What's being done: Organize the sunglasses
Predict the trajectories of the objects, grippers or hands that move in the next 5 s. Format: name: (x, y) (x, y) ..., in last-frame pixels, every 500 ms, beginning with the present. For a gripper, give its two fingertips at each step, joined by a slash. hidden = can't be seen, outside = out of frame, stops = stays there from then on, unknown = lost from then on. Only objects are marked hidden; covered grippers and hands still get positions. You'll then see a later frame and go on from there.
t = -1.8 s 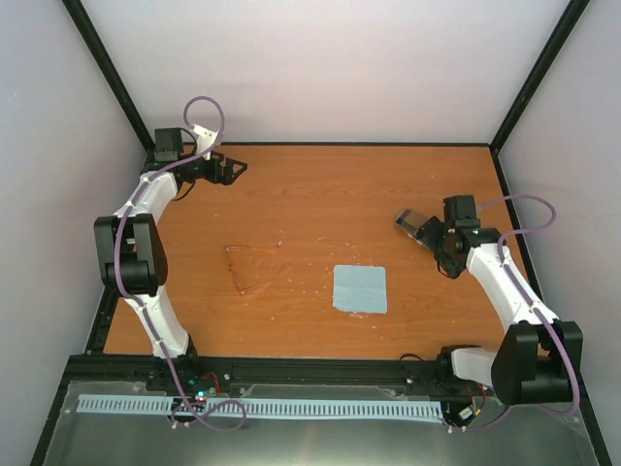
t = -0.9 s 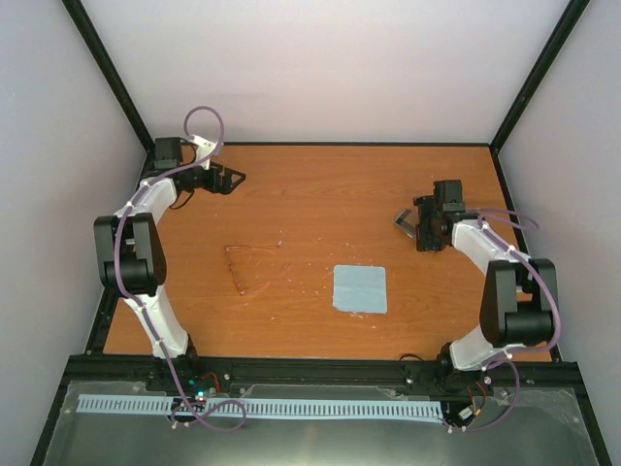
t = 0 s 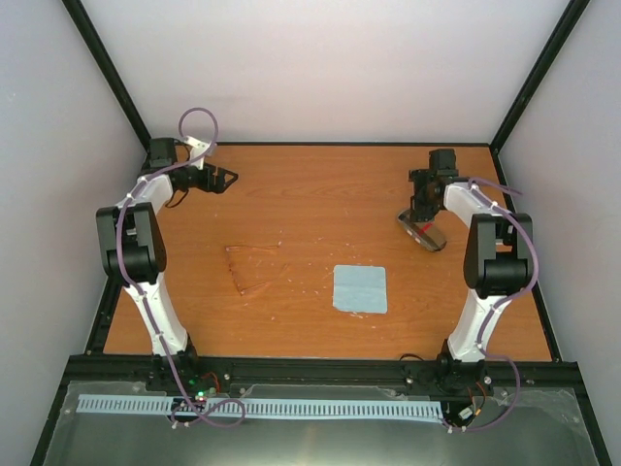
brown glasses case: (421, 230) (418, 231) (415, 231) (414, 231) (410, 225) (405, 222) (388, 236) (374, 249) (374, 249) (374, 249) (384, 257)
robot's left gripper: (214, 169)/(236, 177) (214, 172)/(236, 179) (215, 172)/(235, 179) (216, 176)/(236, 183) (216, 177)/(236, 185) (216, 179)/(236, 187) (217, 182)/(237, 190) (219, 189)/(238, 196) (219, 189)/(238, 196) (219, 194)/(238, 200) (219, 194)/(238, 200)
robot's right gripper: (412, 182)/(413, 215) (425, 182)/(432, 207) (434, 221)/(443, 233) (404, 217)/(423, 243) (397, 218)/(416, 241) (396, 219)/(407, 234) (379, 234)/(392, 247) (362, 235)/(384, 254) (367, 201)/(370, 203) (356, 228)/(358, 229) (377, 246)/(379, 247)

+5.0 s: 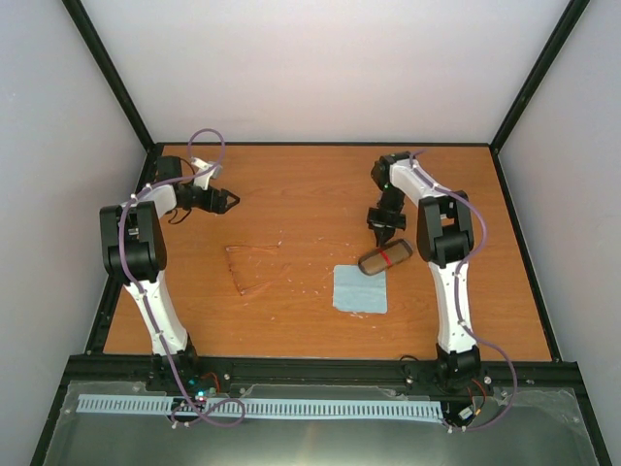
brown glasses case: (385, 257) (389, 259) (389, 261) (388, 261) (388, 260) (388, 259) (385, 254) (347, 224) (312, 201) (301, 200) (292, 200)
robot's left gripper: (219, 194)/(238, 200) (218, 194)/(238, 200) (219, 196)/(238, 202) (219, 198)/(239, 204) (219, 199)/(238, 205) (219, 199)/(238, 205) (219, 198)/(238, 204) (242, 167)/(257, 180) (263, 164)/(274, 182) (275, 172)/(283, 190) (278, 176)/(285, 195)
robot's right gripper: (378, 246)/(380, 247) (387, 240)/(409, 243) (362, 241)/(390, 243) (370, 253)/(400, 258) (376, 263)/(404, 273) (374, 260)/(396, 268) (376, 257)/(395, 264) (347, 212)/(362, 221) (309, 205)/(317, 213) (297, 202)/(304, 208) (288, 204)/(294, 210)

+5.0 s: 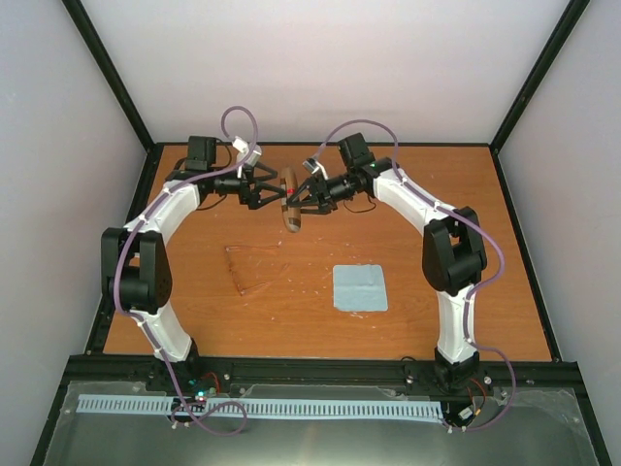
brown glasses case: (290, 200) (315, 207) (372, 219) (401, 240) (400, 243) (399, 243) (399, 243) (399, 243) (400, 242) (399, 239) (397, 237)
robot's left gripper: (278, 175)/(285, 194) (272, 183)/(285, 201) (257, 184)/(275, 200) (254, 186)/(272, 202) (253, 187)/(272, 203) (254, 190)/(272, 205) (254, 192)/(272, 207) (254, 196)/(271, 211) stops
robot's right gripper: (288, 204)/(294, 211) (299, 208)/(310, 216) (382, 212)/(395, 228) (394, 238)/(402, 255) (389, 235)/(397, 253) (387, 222)/(401, 249) (398, 250)/(398, 250) (393, 261)/(394, 261) (386, 252)/(387, 252) (372, 227)/(389, 233) (387, 236)/(410, 247)

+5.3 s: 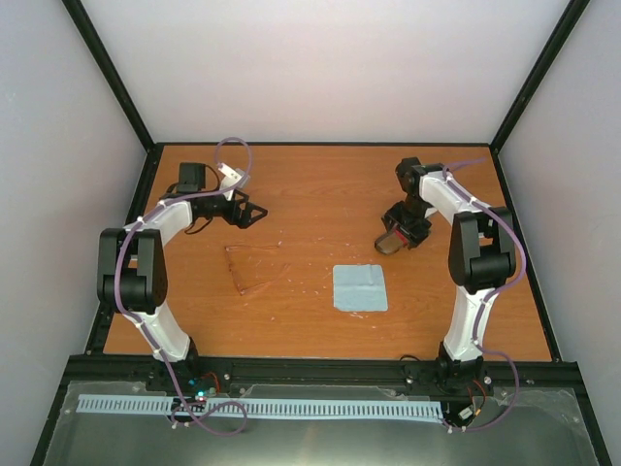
brown glasses case: (397, 237) (396, 235) (396, 234) (374, 218) (344, 197) (295, 188) (283, 193) (284, 197) (283, 197) (280, 195) (283, 200)
robot's left gripper: (248, 198)/(266, 213) (244, 198)/(262, 212) (240, 197)/(259, 211) (241, 197)/(259, 211) (247, 186)/(263, 200) (264, 178)/(277, 193) (264, 177)/(277, 193) (260, 179)/(275, 199) (258, 184)/(274, 205) (252, 201)/(270, 220) (245, 173)/(256, 186)
robot's right gripper: (389, 231)/(409, 248) (384, 227)/(402, 245) (384, 232)/(401, 248) (386, 234)/(401, 246) (350, 205)/(364, 218) (283, 196)/(292, 205) (280, 199)/(288, 207) (281, 201)/(290, 211) (283, 206)/(292, 216) (279, 199)/(286, 206) (280, 208)/(291, 215)

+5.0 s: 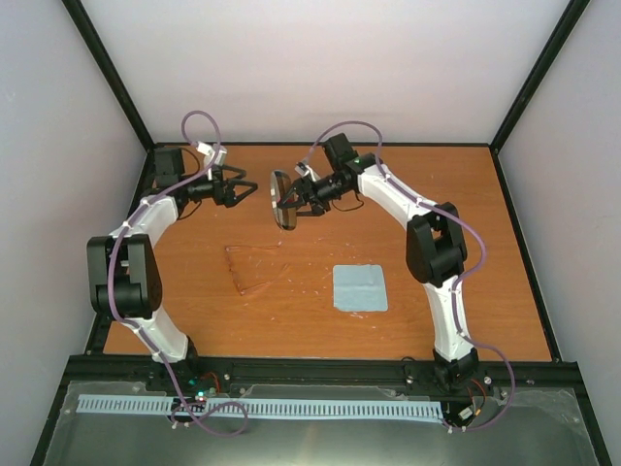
brown glasses case: (283, 200) (277, 195) (278, 201) (277, 208) (276, 217) (290, 223) (300, 223) (305, 225) (312, 225) (311, 223) (317, 197)
robot's left gripper: (246, 174)/(257, 187) (261, 182)/(270, 197) (257, 189)/(269, 207) (255, 197)/(268, 216) (255, 208)/(269, 227) (236, 204)/(253, 220) (230, 199)/(249, 214) (230, 200)/(249, 215) (231, 204)/(249, 219) (232, 208)/(250, 223) (232, 210)/(250, 225)
robot's right gripper: (279, 207)/(290, 214) (272, 203)/(282, 209) (274, 205)/(285, 212) (276, 210)/(287, 218) (272, 206)/(282, 214) (292, 216)/(302, 224) (303, 224)/(312, 232) (306, 225)/(317, 233) (313, 232)/(327, 240) (321, 241)/(325, 241) (334, 208)/(336, 208)

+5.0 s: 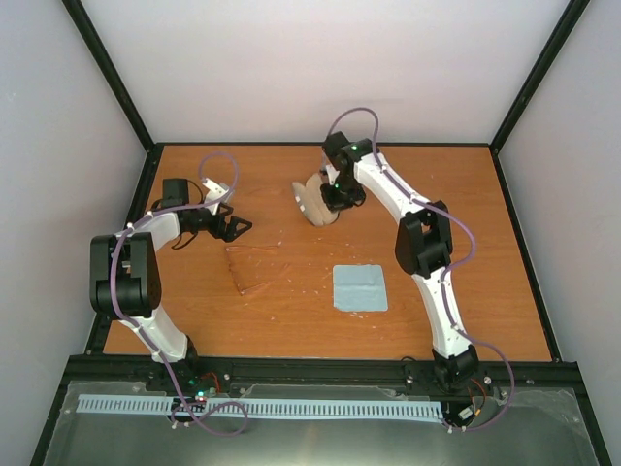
brown glasses case: (316, 200) (324, 190) (326, 206) (325, 203) (325, 203) (325, 204) (325, 204) (325, 203) stops
robot's left gripper: (232, 210)/(250, 225) (226, 183)/(245, 197) (226, 184)/(245, 198) (227, 190)/(246, 203) (227, 193)/(247, 206) (249, 192)/(264, 211) (285, 197)/(297, 221) (276, 200)/(292, 221) (259, 200)/(278, 217) stops
robot's right gripper: (333, 211)/(335, 211) (349, 183)/(351, 181) (345, 199)/(345, 197) (340, 204)/(341, 196) (341, 201)/(345, 186) (357, 187)/(368, 179) (372, 239)/(383, 239) (348, 247)/(350, 247) (345, 226)/(347, 226) (352, 214)/(356, 214) (352, 218)/(362, 219)

